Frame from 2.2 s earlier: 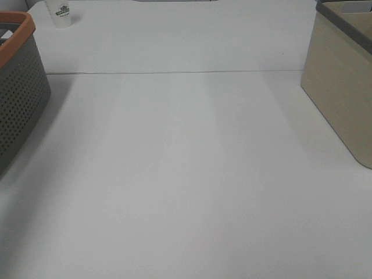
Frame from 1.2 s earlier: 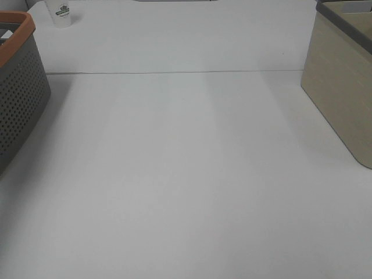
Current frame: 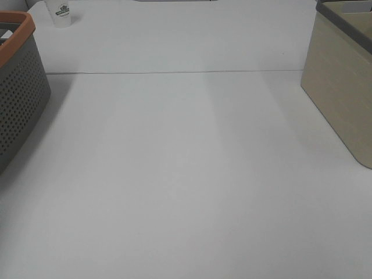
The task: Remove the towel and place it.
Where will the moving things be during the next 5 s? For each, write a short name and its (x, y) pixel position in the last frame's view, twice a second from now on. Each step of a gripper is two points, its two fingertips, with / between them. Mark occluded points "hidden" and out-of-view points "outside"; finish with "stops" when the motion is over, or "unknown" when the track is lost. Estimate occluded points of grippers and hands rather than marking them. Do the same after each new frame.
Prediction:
dark grey towel: hidden hidden hidden hidden hidden hidden hidden hidden (34, 40) (47, 50) (69, 67)

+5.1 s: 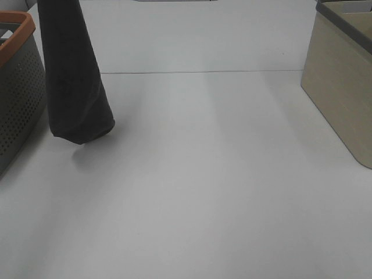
dark grey towel: (72, 70) (101, 76) (115, 81) (107, 77) (110, 70) (114, 63) (120, 66) (126, 70) (133, 74) (133, 79) (126, 78)
right gripper: outside outside outside (356, 129)/(371, 113) (304, 98)/(323, 78) (248, 64)/(270, 40) (210, 78)/(231, 55) (174, 96)/(192, 73) (137, 113)/(153, 91) (135, 121)/(153, 100) (138, 137)/(152, 113)

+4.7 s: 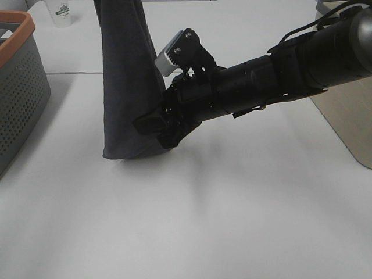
dark grey towel: (133, 80) (124, 77) (125, 76) (126, 78) (123, 76) (124, 77) (130, 77) (152, 71) (173, 56) (183, 58) (183, 46)
right gripper: (134, 124)/(152, 103) (139, 138)/(151, 115) (141, 127)/(151, 111) (148, 119)/(158, 103) (142, 126)/(153, 109) (139, 126)/(148, 114) (152, 124)/(155, 120) (214, 87)/(216, 84) (263, 17)/(264, 15) (274, 5)/(275, 3) outside

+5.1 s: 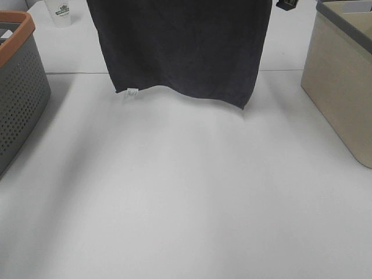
dark grey towel: (183, 44) (159, 34) (171, 38) (166, 86) (166, 109) (170, 122) (171, 126) (172, 131) (169, 138) stops
left gripper: outside outside outside (95, 77)/(95, 74) (94, 114)/(93, 110) (91, 151)/(91, 147) (94, 155)/(95, 150) (96, 148)/(97, 139) (81, 127)/(70, 112) (76, 40)/(65, 19) outside
right gripper: outside outside (249, 19)/(250, 16) (244, 85)/(244, 82) (239, 134)/(240, 131) (239, 157)/(240, 154) (245, 166)/(243, 157) (257, 179)/(250, 155) (258, 148)/(254, 120) (262, 95)/(261, 67) outside

